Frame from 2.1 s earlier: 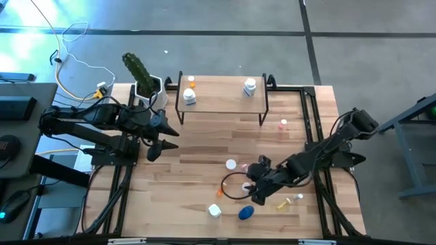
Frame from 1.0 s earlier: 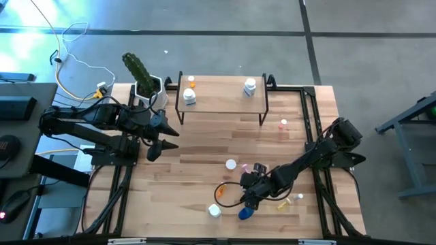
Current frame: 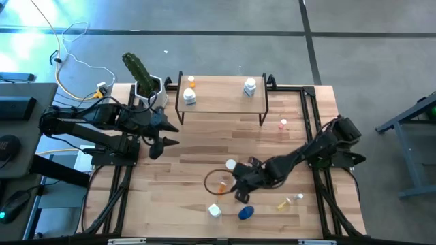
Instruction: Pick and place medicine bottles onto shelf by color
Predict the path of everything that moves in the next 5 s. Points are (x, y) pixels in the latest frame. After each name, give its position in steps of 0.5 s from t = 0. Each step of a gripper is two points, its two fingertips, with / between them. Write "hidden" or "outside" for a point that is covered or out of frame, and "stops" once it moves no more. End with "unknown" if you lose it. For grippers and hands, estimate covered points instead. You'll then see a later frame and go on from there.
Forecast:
robot's left gripper: (179, 132)/(179, 143) (177, 128)/(178, 139) (180, 122)/(182, 133) (191, 109)/(195, 119) (193, 100)/(198, 110) (193, 100)/(198, 109) (194, 101)/(199, 110) (196, 108)/(199, 117) (196, 124)/(197, 136) (191, 139)/(190, 152) (194, 154)/(190, 168)
robot's right gripper: (236, 184)/(238, 178) (223, 147)/(226, 142) (224, 97)/(228, 93) (232, 75)/(237, 72) (230, 86)/(234, 83) (234, 90)/(237, 86) (233, 91)/(238, 86) (233, 84)/(238, 78) (234, 75)/(240, 70) (241, 103)/(247, 95) (254, 130)/(261, 123)

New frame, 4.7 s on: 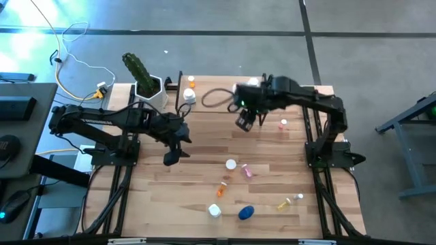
robot's left gripper: (191, 144)/(189, 157) (199, 159)/(194, 173) (209, 183)/(201, 197) (218, 194)/(209, 207) (218, 204)/(209, 217) (220, 207)/(212, 219) (222, 204)/(214, 217) (221, 204)/(213, 216) (219, 205)/(213, 214) (219, 206)/(214, 215) (220, 203)/(216, 210)
robot's right gripper: (245, 115)/(250, 107) (256, 136)/(263, 130) (256, 137)/(264, 131) (256, 134)/(264, 128) stops

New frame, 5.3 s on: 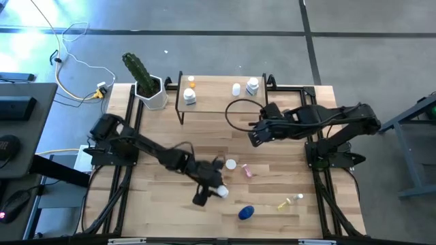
square white bottle: (221, 192) (221, 150) (210, 94) (209, 75) (212, 77) (213, 81) stops
robot's left gripper: (225, 189)/(222, 197) (224, 148)/(223, 156) (210, 89)/(212, 96) (205, 64)/(209, 71) (212, 73)/(216, 79) (212, 78)/(216, 83) (211, 78)/(216, 84) (210, 75)/(216, 83) (203, 66)/(210, 74) (196, 69)/(202, 79) (195, 87)/(199, 98)
robot's right gripper: (254, 128)/(262, 123) (255, 120)/(263, 115) (254, 114)/(262, 110) (256, 109)/(264, 104) (257, 107)/(264, 102) (256, 109)/(263, 104) (254, 116)/(261, 111) (255, 114)/(262, 109) (274, 95)/(282, 90) (289, 101)/(297, 100) (287, 110)/(295, 111)

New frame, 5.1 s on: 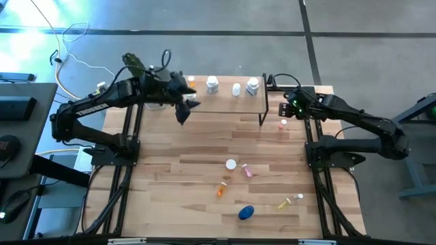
robot's left gripper: (196, 93)/(200, 103) (200, 108)/(204, 118) (200, 109)/(204, 119) (200, 109)/(204, 119) (200, 109)/(204, 119) (200, 109)/(204, 119) (200, 109)/(204, 119) (200, 109)/(203, 119) (200, 109)/(203, 119) (200, 109)/(203, 119) (203, 112)/(206, 123)
robot's right gripper: (286, 112)/(294, 113) (282, 118)/(290, 120) (280, 120)/(288, 121) (281, 123)/(287, 123) (282, 123)/(287, 123) (281, 94)/(285, 94) (261, 86)/(266, 85) (252, 100)/(255, 98) (250, 101)/(253, 99) (248, 102)/(255, 98) (249, 97)/(255, 93)

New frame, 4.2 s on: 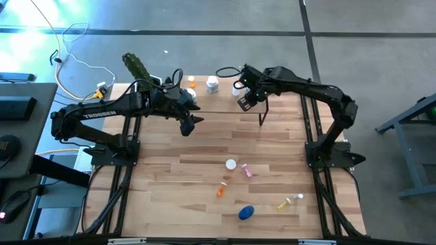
amber bottle with wide white cap: (231, 165) (231, 165) (231, 165) (231, 165) (231, 165) (231, 165) (231, 165) (231, 165) (231, 165) (231, 165) (228, 151)
robot's left gripper: (200, 109)/(203, 119) (200, 109)/(203, 120) (210, 117)/(212, 130) (226, 127)/(226, 141) (229, 138)/(228, 151) (235, 150)/(233, 163) (234, 156)/(232, 168) (234, 158)/(232, 170) (234, 159)/(232, 171) (233, 161)/(232, 170) (232, 151)/(231, 160)
robot's right gripper: (249, 101)/(254, 98) (248, 101)/(254, 96) (250, 94)/(256, 90) (257, 87)/(263, 82) stops

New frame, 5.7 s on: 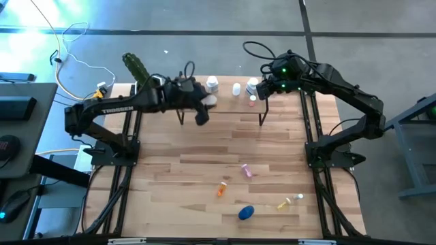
robot's left gripper: (212, 96)/(215, 105) (209, 95)/(213, 103) (208, 96)/(212, 104) (207, 95)/(212, 106) (205, 91)/(210, 102) (192, 104)/(194, 117) (186, 129)/(187, 141) (186, 139)/(186, 151) stops
robot's right gripper: (258, 87)/(264, 84) (258, 88)/(264, 84) (257, 93)/(264, 90) (255, 112)/(261, 108) (254, 133)/(261, 130) (246, 152)/(254, 148) (241, 164)/(248, 160) (241, 168)/(247, 164) (242, 172)/(249, 167) (244, 173)/(250, 169) (243, 173)/(246, 171)

